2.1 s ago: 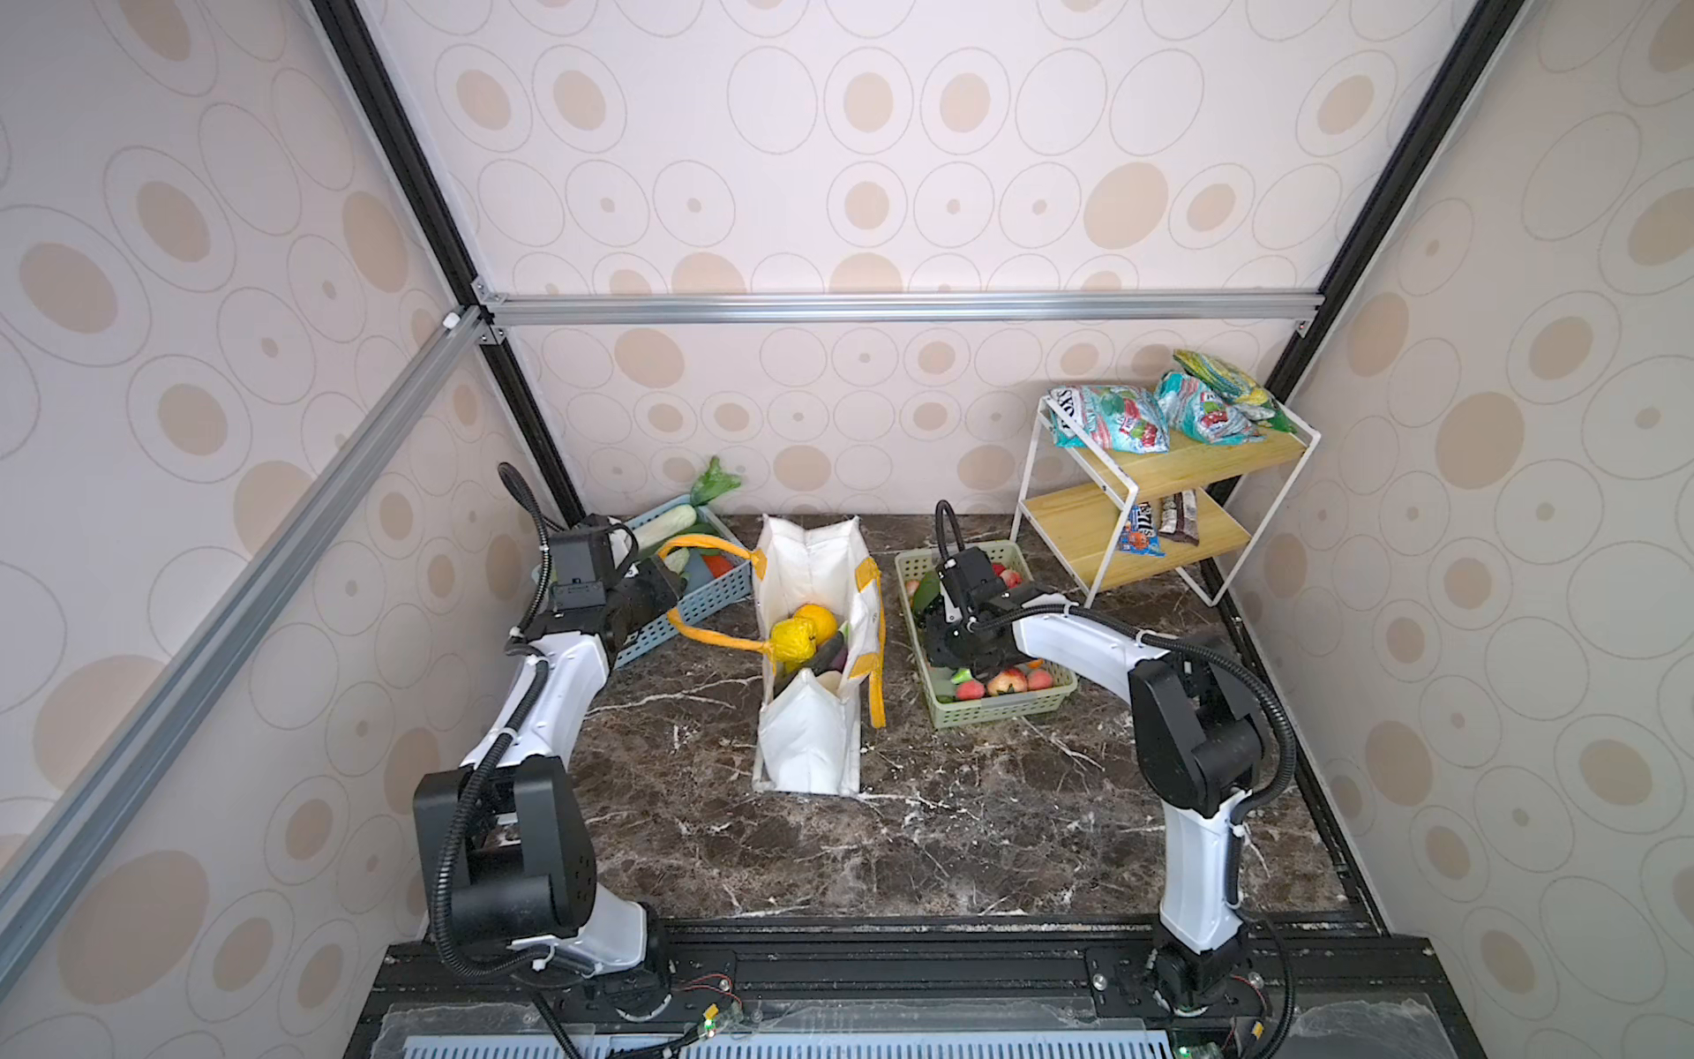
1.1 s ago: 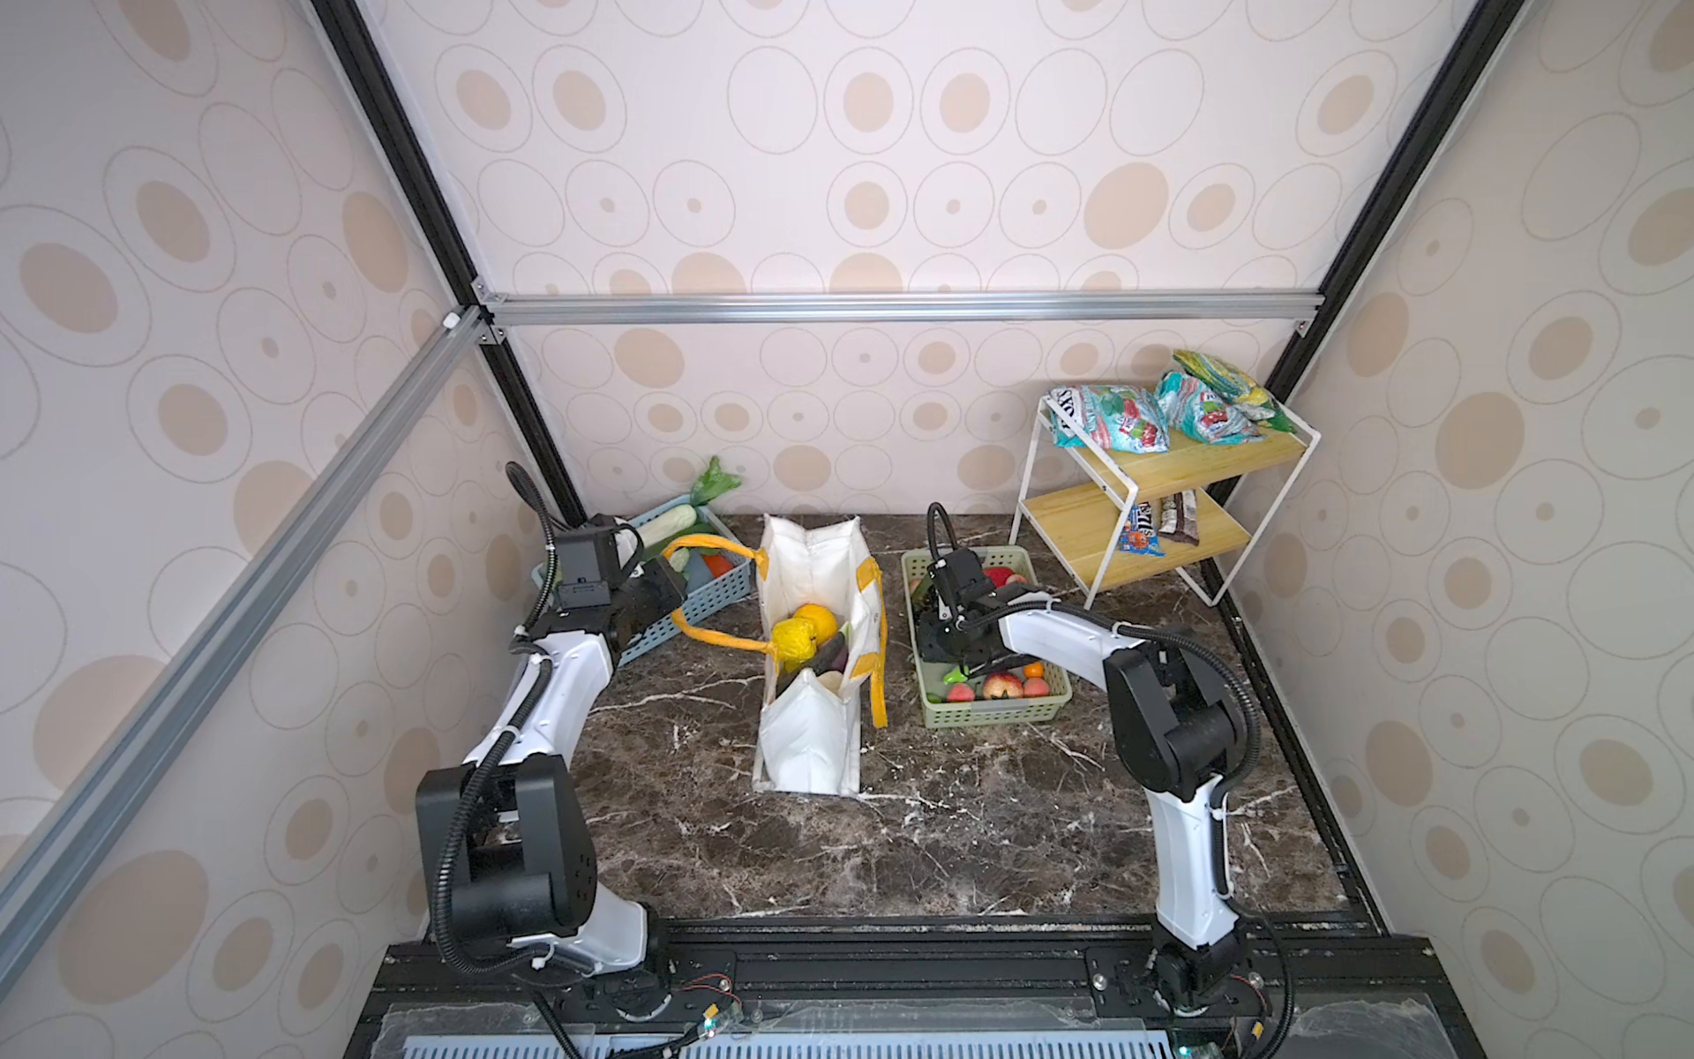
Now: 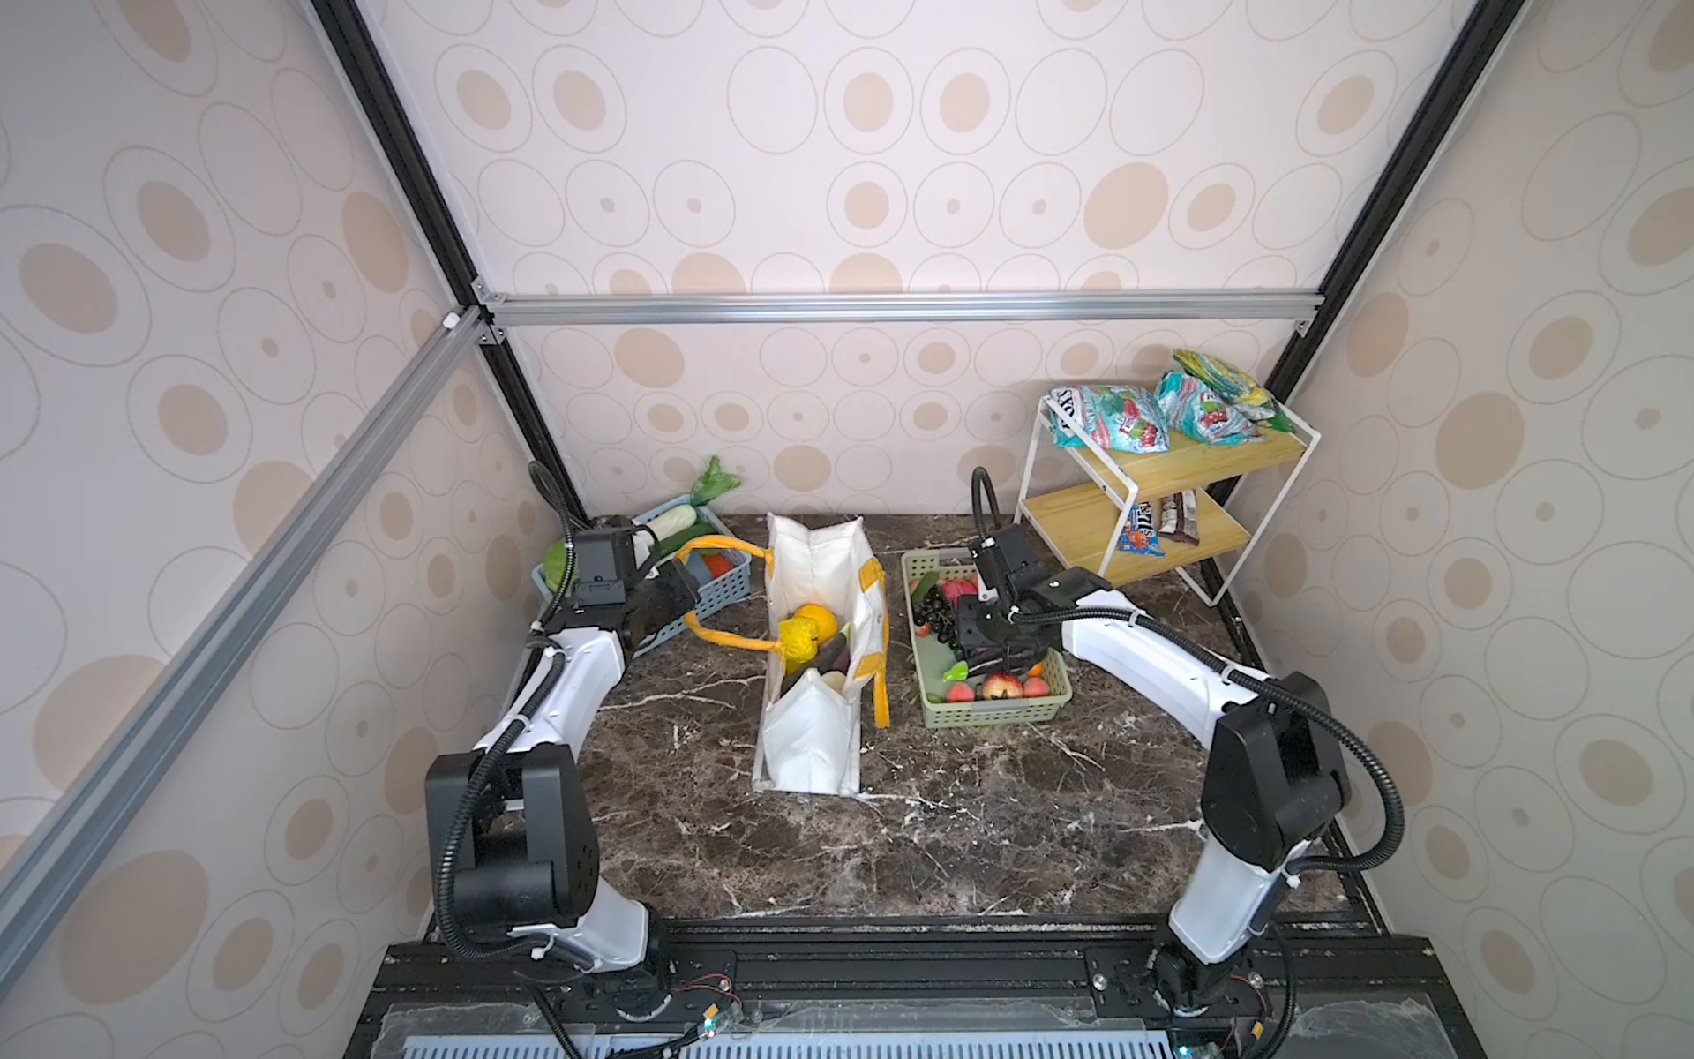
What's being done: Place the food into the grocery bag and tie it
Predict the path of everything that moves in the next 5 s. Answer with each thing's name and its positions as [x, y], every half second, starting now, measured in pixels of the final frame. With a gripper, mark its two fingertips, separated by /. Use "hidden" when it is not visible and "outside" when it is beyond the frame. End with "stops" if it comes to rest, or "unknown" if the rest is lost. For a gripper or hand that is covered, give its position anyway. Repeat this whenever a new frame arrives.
right gripper: [953, 638]/[953, 612] [932, 604]/[932, 577] [855, 614]/[855, 588] [831, 643]/[831, 617] [827, 654]/[827, 628] [821, 662]/[821, 627] [834, 659]/[834, 622] [899, 634]/[899, 597] [969, 647]/[969, 610] [960, 677]/[959, 641] [954, 697]/[960, 667]

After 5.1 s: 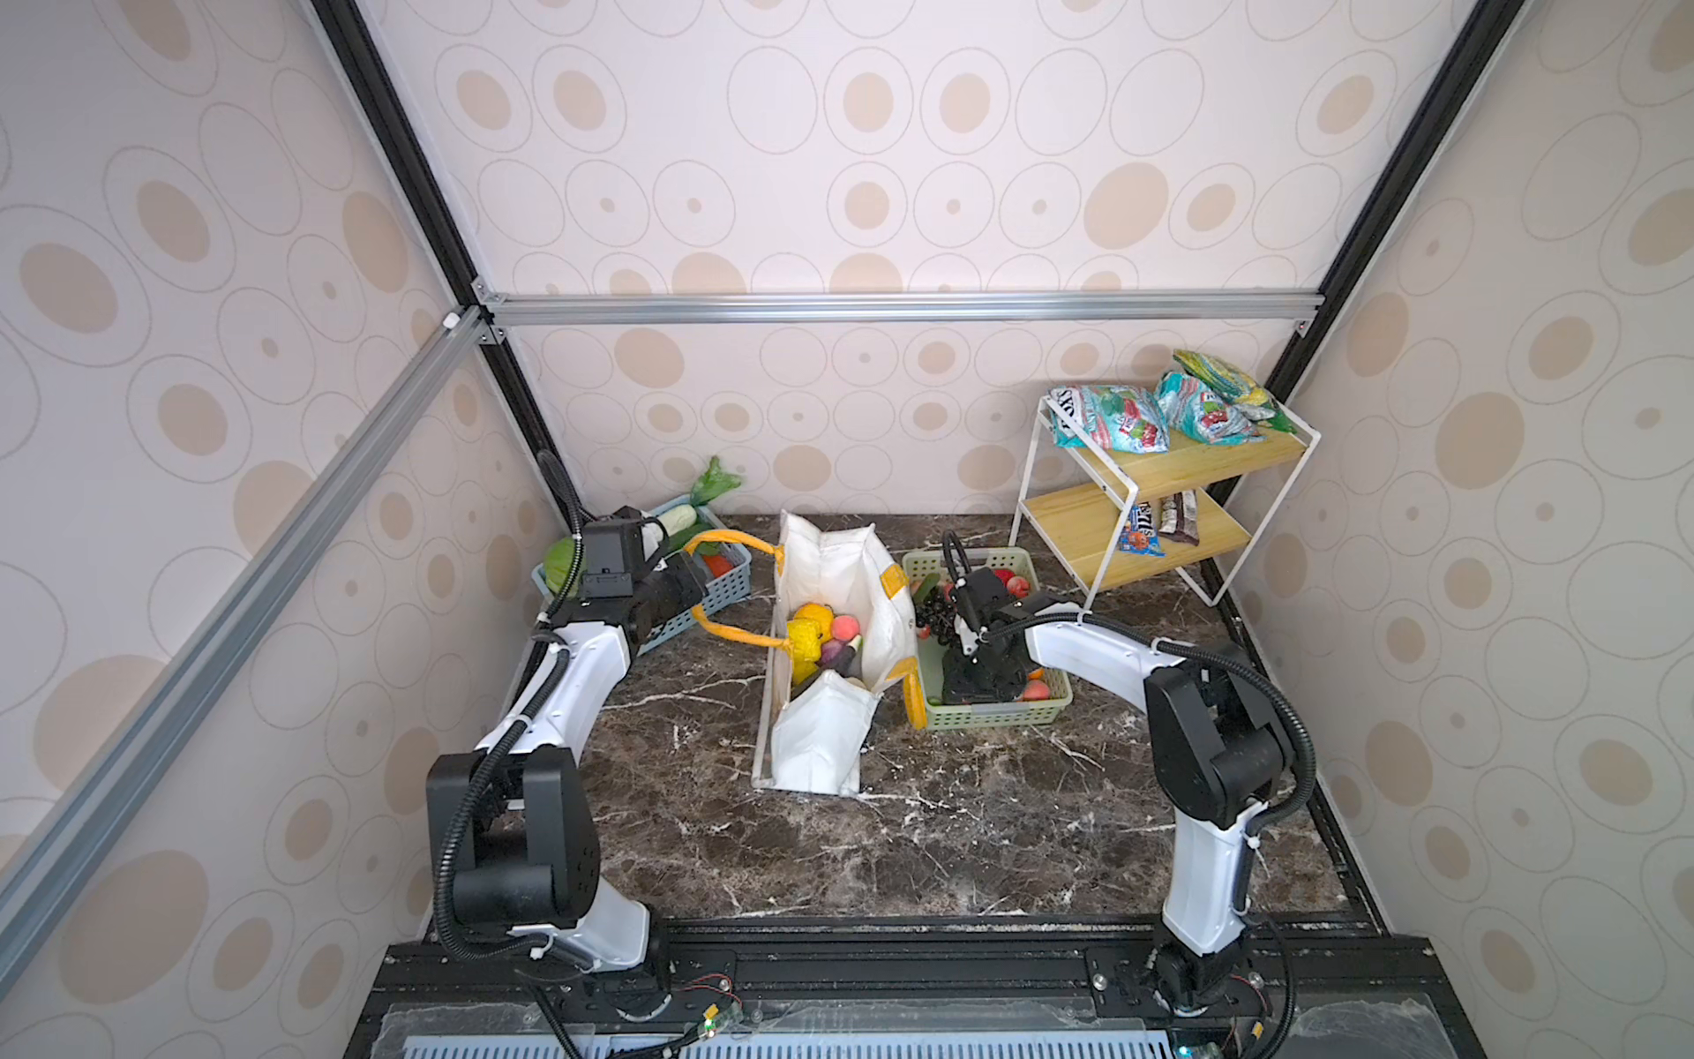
right gripper: [953, 702]/[961, 672] [956, 702]/[961, 678] [951, 675]/[954, 649] [946, 649]/[946, 620] [905, 649]/[905, 620] [854, 656]/[854, 627] [831, 664]/[831, 634] [826, 667]/[826, 633] [848, 654]/[848, 616] [900, 633]/[900, 594] [940, 661]/[940, 624]

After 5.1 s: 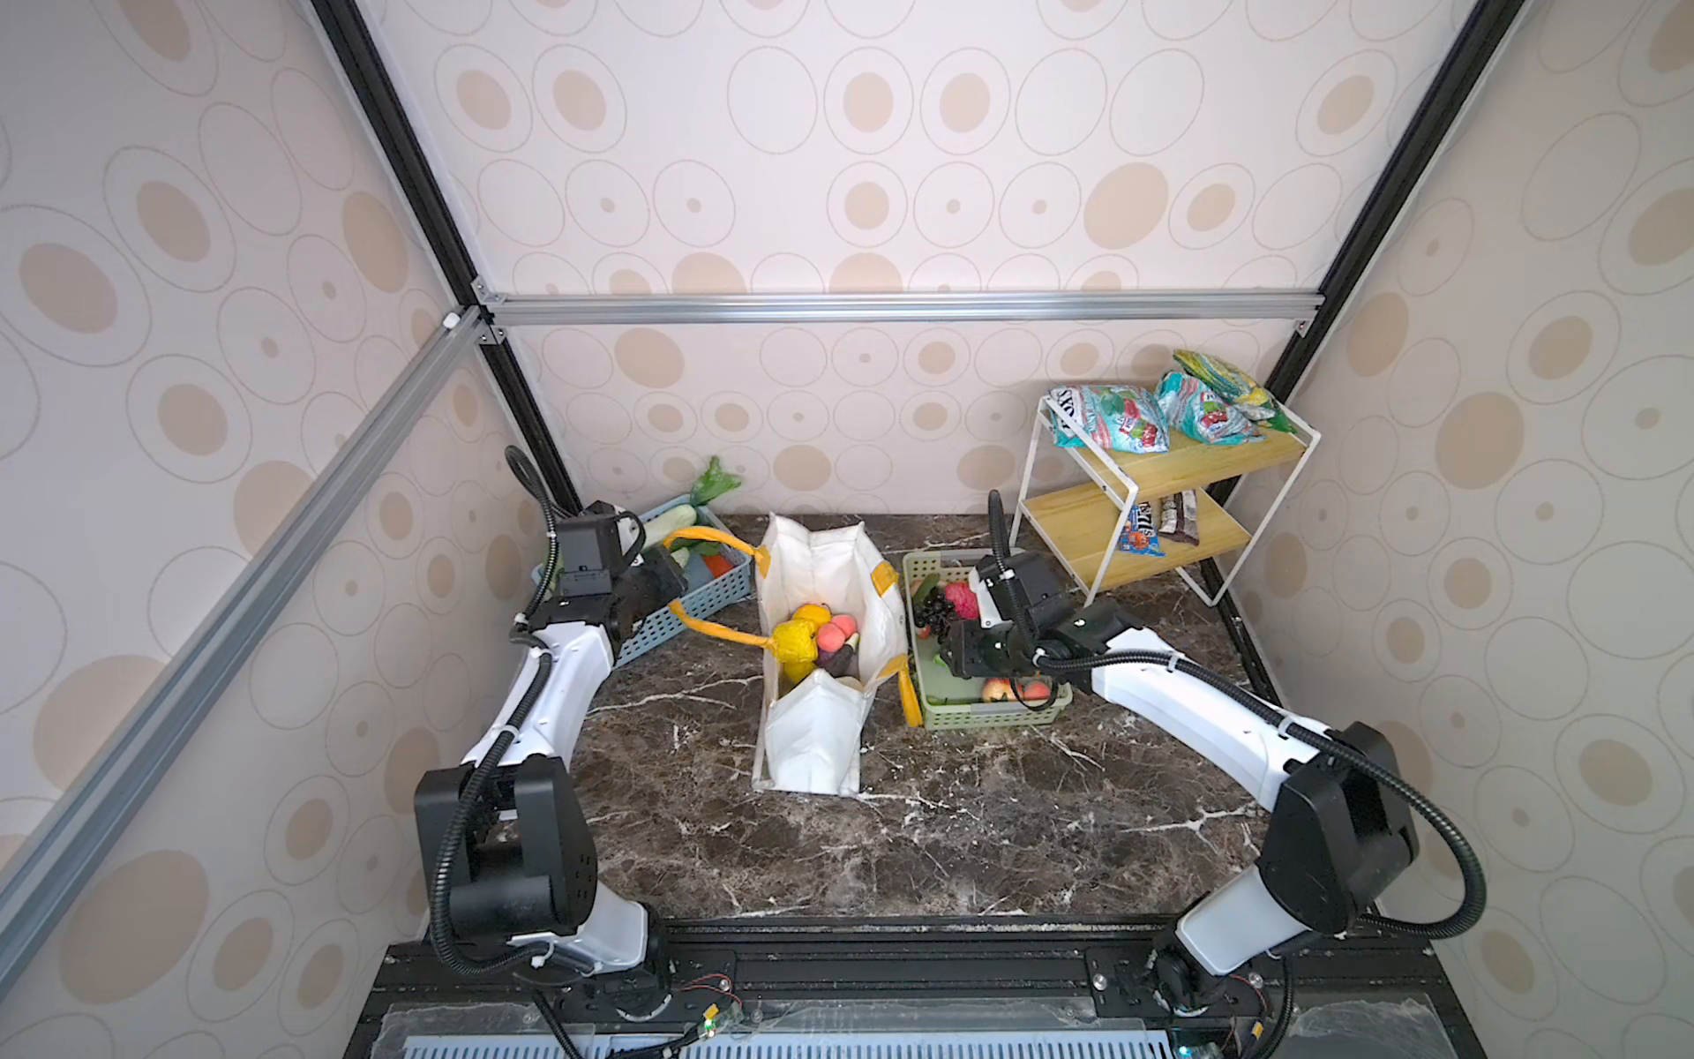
white grocery bag with yellow handles: [823, 654] [809, 654] [791, 654] stops
small pink peach: [844, 625] [838, 623] [820, 623] [810, 625] [810, 625] [800, 618] [799, 613] hidden hidden hidden hidden
red-pink peach: [829, 638] [823, 637] [807, 637] [796, 638] [794, 638] [785, 632] [788, 624] hidden hidden hidden hidden
left gripper: [683, 575]/[688, 580] [647, 575]/[652, 580] [625, 576]/[630, 581] [617, 575]/[622, 580] [617, 575]/[622, 580] [620, 549]/[625, 554] [673, 516]/[678, 522] [727, 502]/[733, 508] [767, 500]/[771, 508] [802, 495]/[803, 513] [784, 491]/[787, 527]
right gripper: [948, 667]/[948, 630] [908, 680]/[904, 646] [888, 684]/[883, 650] [875, 693]/[871, 659] [872, 691]/[870, 667] [892, 663]/[892, 655] [881, 593]/[881, 585] [804, 563]/[804, 555] [765, 573]/[765, 565] stops

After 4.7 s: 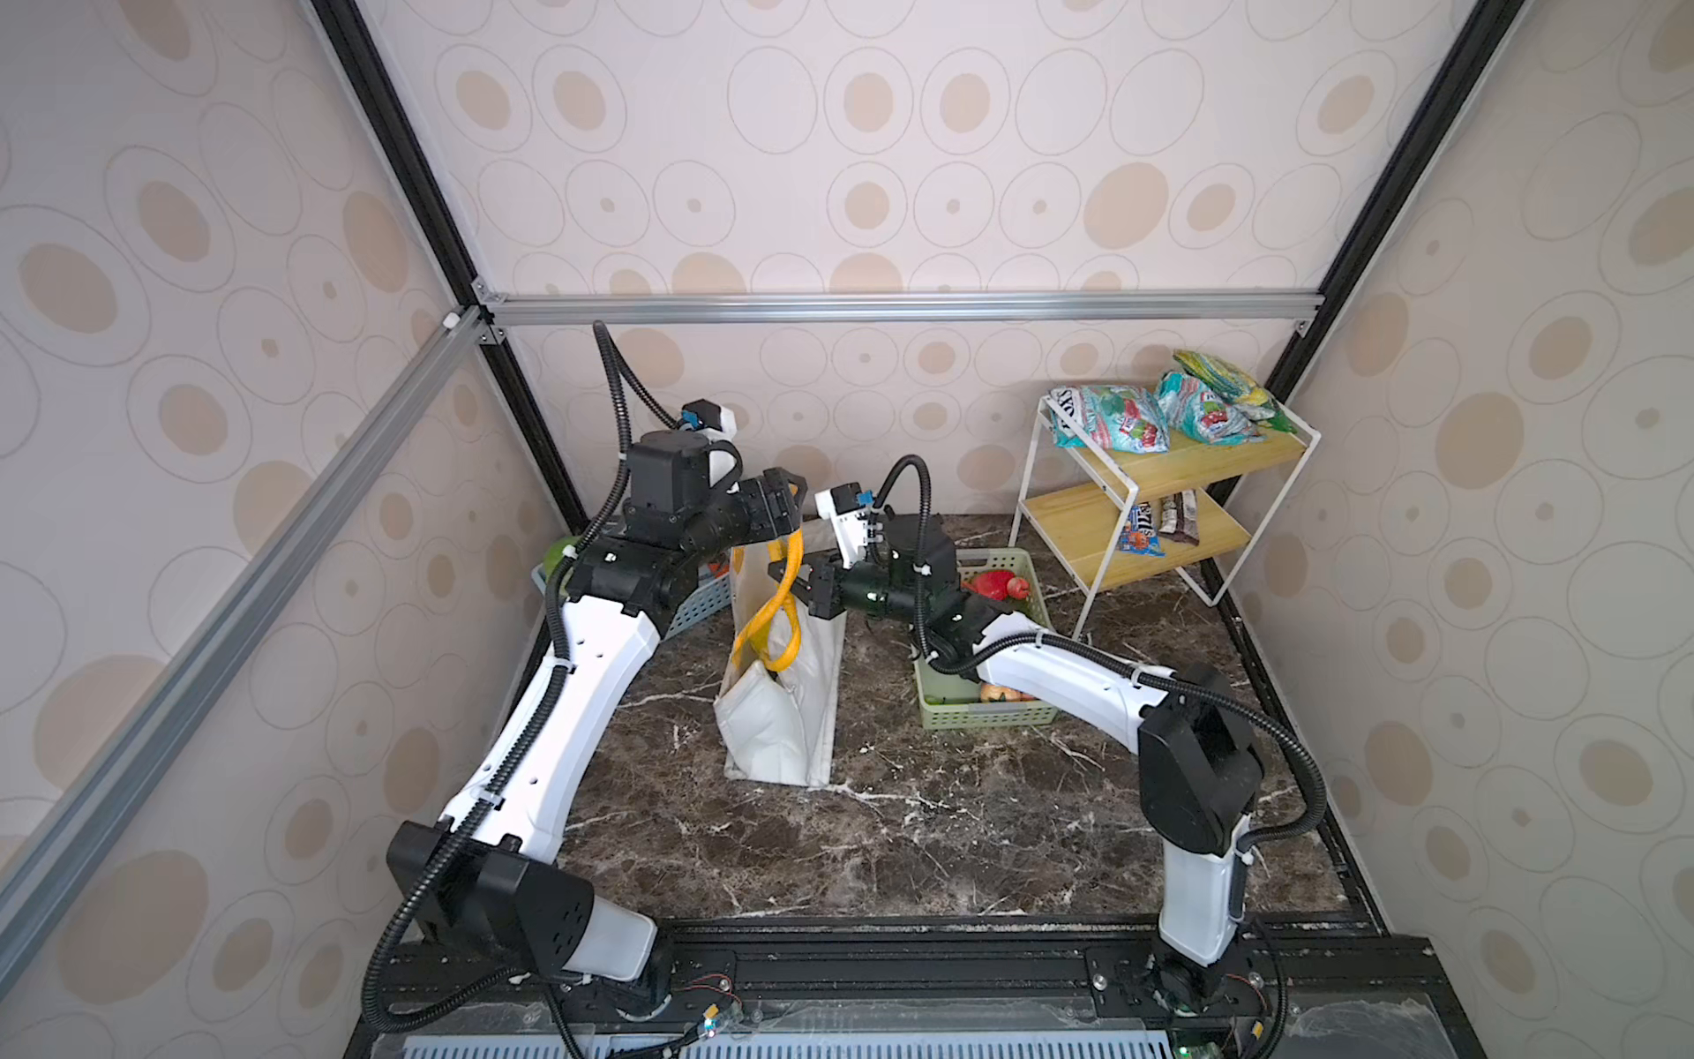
left gripper: [802, 484]/[799, 516] [773, 495]/[778, 535] [770, 503]/[781, 545] [769, 518]/[774, 541] [762, 524]/[765, 532] stops
right gripper: [770, 572]/[770, 564] [773, 569]/[773, 561] [768, 564]/[768, 556] [769, 576]/[771, 561] [779, 594]/[790, 574] [811, 619]/[823, 601] [777, 648]/[785, 621] [749, 641]/[757, 614] [750, 631]/[756, 610] [751, 620]/[755, 606] [759, 610]/[762, 602]

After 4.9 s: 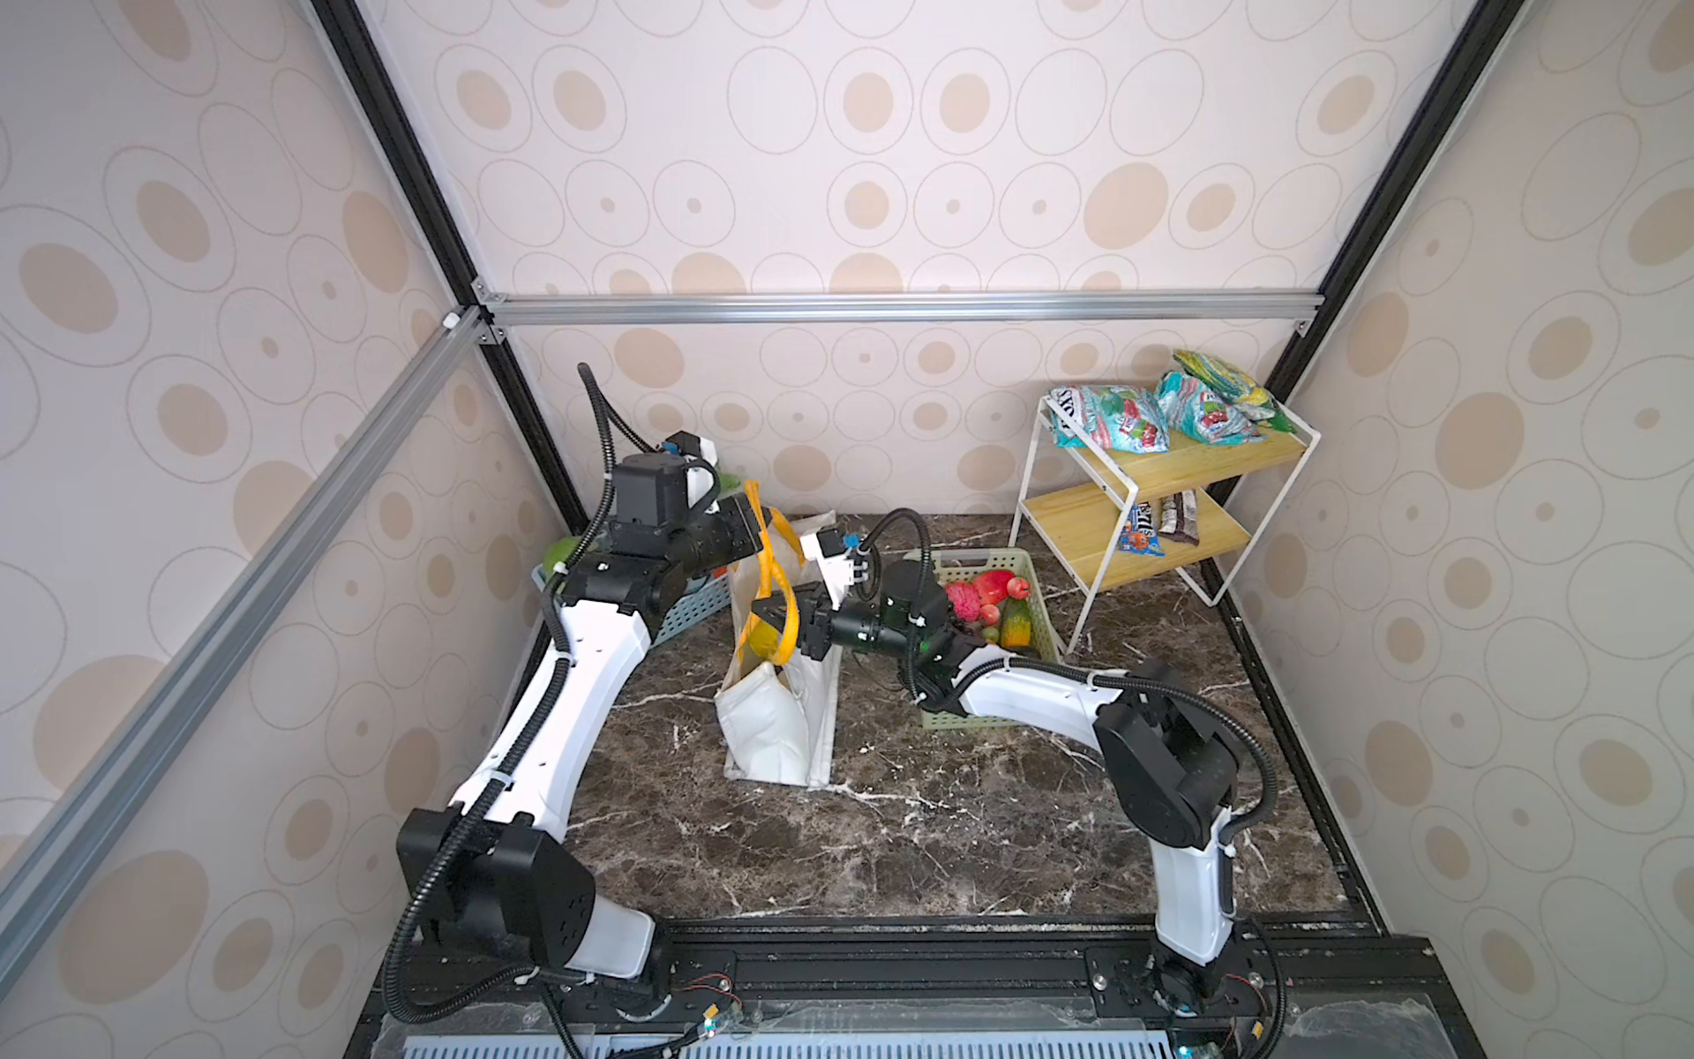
white grocery bag with yellow handles: [781, 649] [785, 649] [790, 647] [804, 648] [816, 655] [798, 656] [773, 654] [771, 654] [776, 654] [791, 651] [796, 651]
left gripper: [760, 524]/[762, 532] [751, 526]/[753, 534] [736, 550]/[739, 558] [725, 571]/[727, 579] [710, 583]/[713, 591] [678, 585]/[681, 593] [642, 585]/[645, 593] [649, 585]/[652, 593] [667, 585]/[670, 593] [695, 576]/[697, 584] [704, 572]/[706, 580]
right gripper: [752, 612]/[754, 604] [789, 603]/[792, 595] [822, 605]/[825, 597] [852, 606]/[854, 598] [877, 615]/[879, 607] [896, 621]/[904, 604] [915, 626]/[929, 597] [882, 635]/[900, 605] [836, 643]/[858, 617] [825, 646]/[849, 627] [829, 639]/[841, 627]

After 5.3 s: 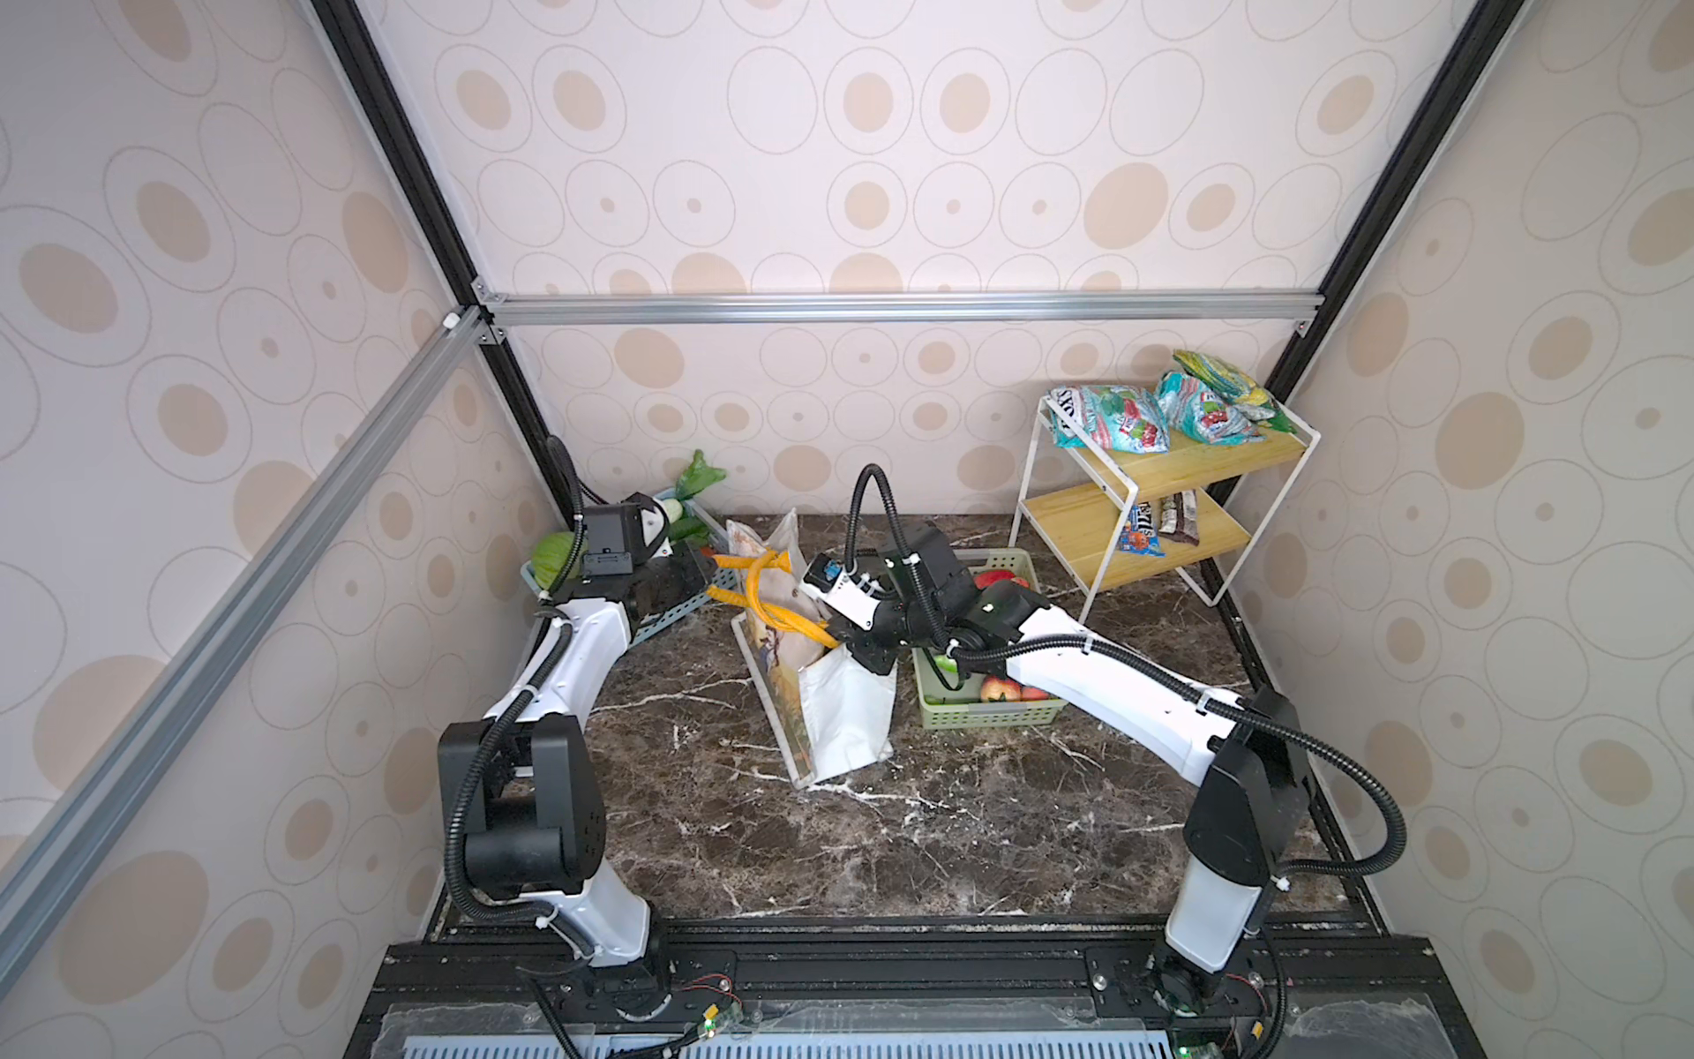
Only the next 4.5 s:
left gripper: [709, 569]/[712, 577] [707, 569]/[709, 577] [712, 583]/[715, 591] [704, 575]/[709, 597] [687, 551]/[699, 598] [686, 537]/[701, 580] [677, 575]/[702, 607] [669, 639]/[707, 650] [666, 665]/[709, 665] [664, 665]/[709, 665]
right gripper: [831, 635]/[836, 627] [887, 617]/[889, 609] [919, 624]/[922, 616] [919, 627]/[919, 610] [925, 625]/[921, 587] [953, 617]/[953, 577] [1016, 638]/[1027, 605] [1058, 664]/[1076, 631] [1073, 683]/[1095, 650] [1075, 694]/[1101, 665]

